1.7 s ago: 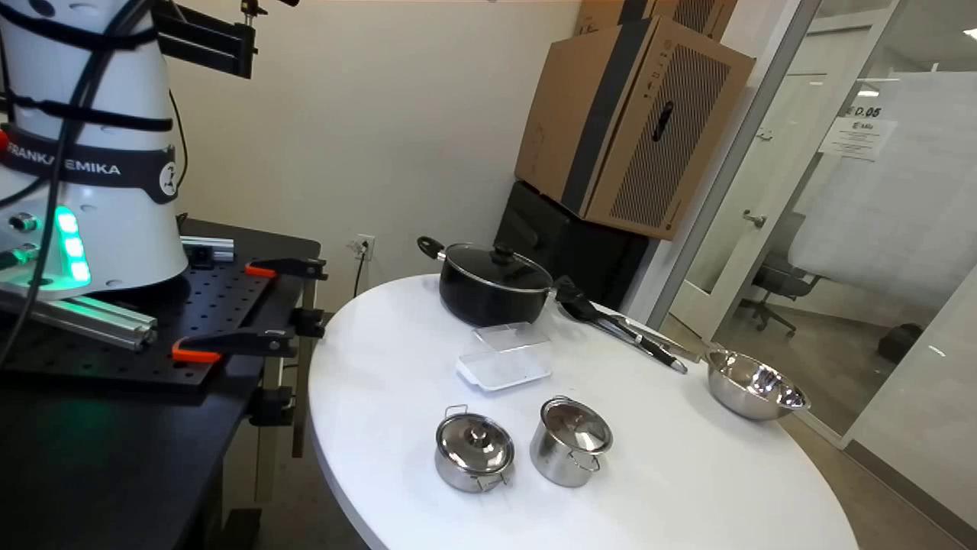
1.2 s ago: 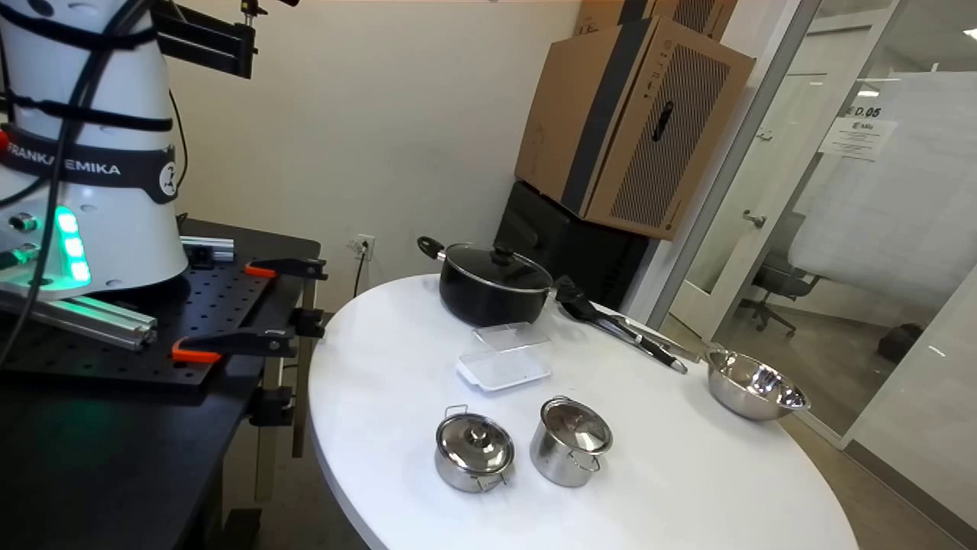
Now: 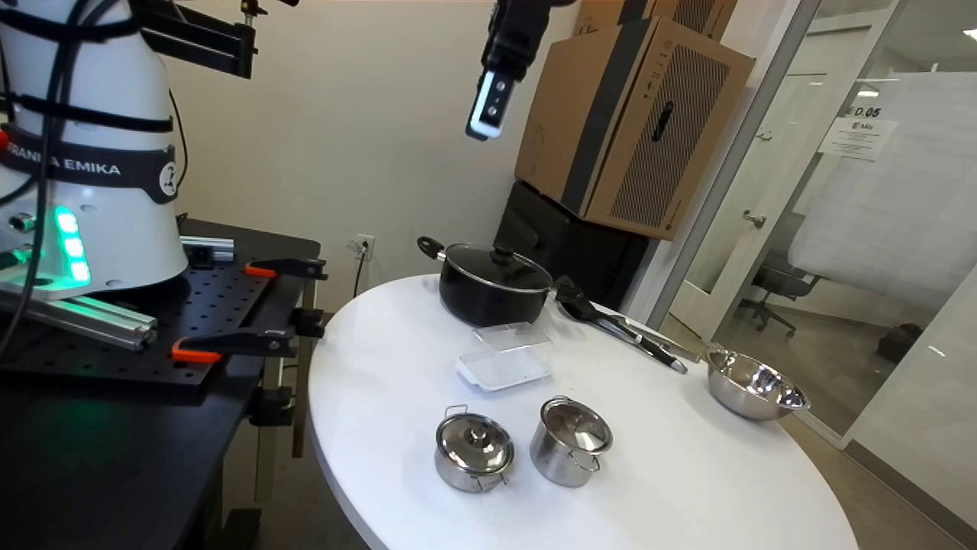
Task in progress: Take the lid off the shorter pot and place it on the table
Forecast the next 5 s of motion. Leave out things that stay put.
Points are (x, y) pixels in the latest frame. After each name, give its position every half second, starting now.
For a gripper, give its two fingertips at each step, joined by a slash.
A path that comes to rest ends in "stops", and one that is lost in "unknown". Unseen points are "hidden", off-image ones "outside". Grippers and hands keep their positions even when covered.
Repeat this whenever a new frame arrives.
gripper: (486, 135)/(477, 141) (474, 184)/(469, 179) (503, 241)/(487, 224) (476, 334)/(462, 302) (480, 387)/(467, 351) (475, 394)/(463, 357) (490, 412)/(474, 376) (478, 437)/(471, 395) (496, 450)/(487, 405) stops

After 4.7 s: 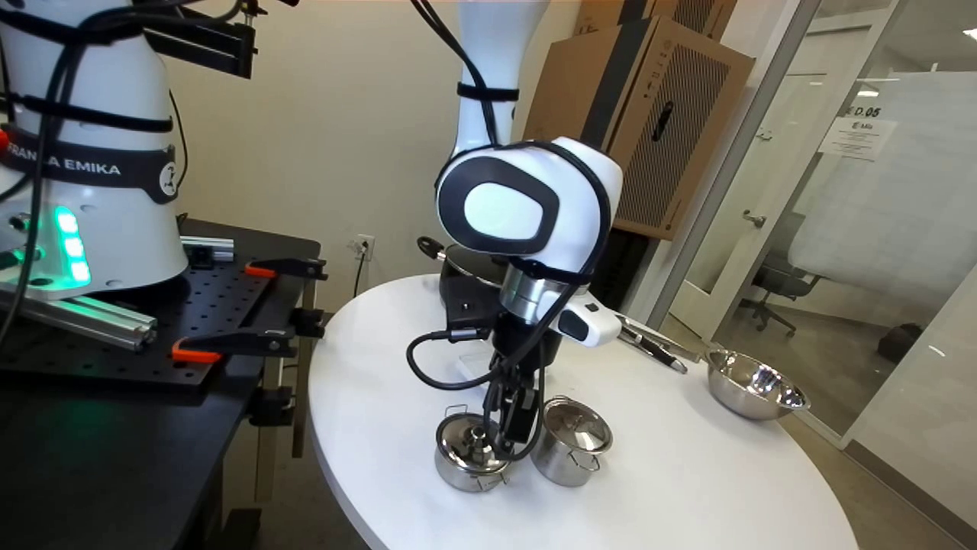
small steel lid: (475, 442) (475, 442) (475, 442) (473, 440) (472, 437) (457, 412) (437, 379) (420, 366) (413, 378) (420, 396) (424, 404)
gripper: (499, 457)/(490, 411) (497, 456)/(489, 410) (487, 456)/(481, 413) (486, 449)/(484, 428) (485, 441)/(485, 431) (486, 417)/(486, 408) (467, 374)/(464, 366) (425, 360)/(421, 353) (428, 372)/(424, 366) (430, 392)/(425, 385) (445, 403)/(431, 385)

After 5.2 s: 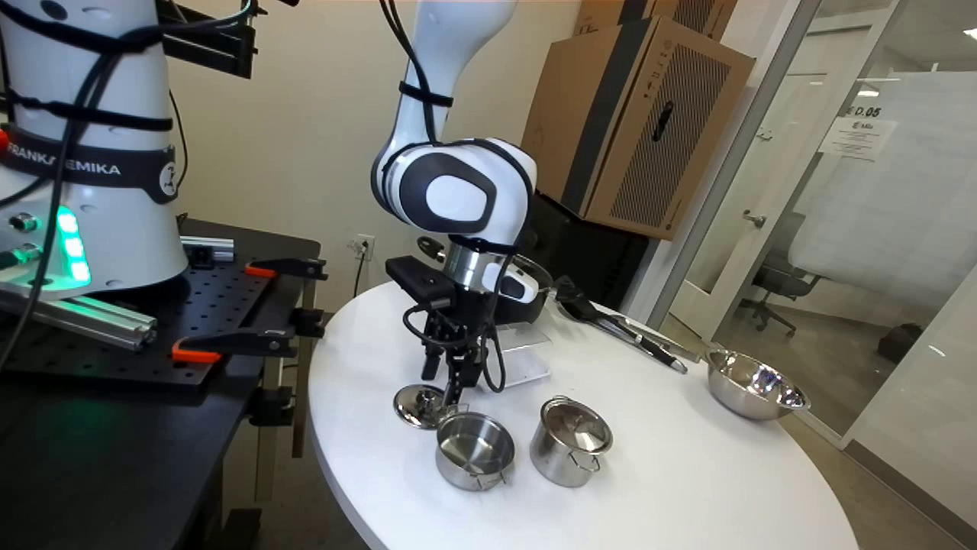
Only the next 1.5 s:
gripper: (449, 404)/(429, 380) (453, 391)/(428, 360) (471, 362)/(445, 332) (504, 340)/(476, 313)

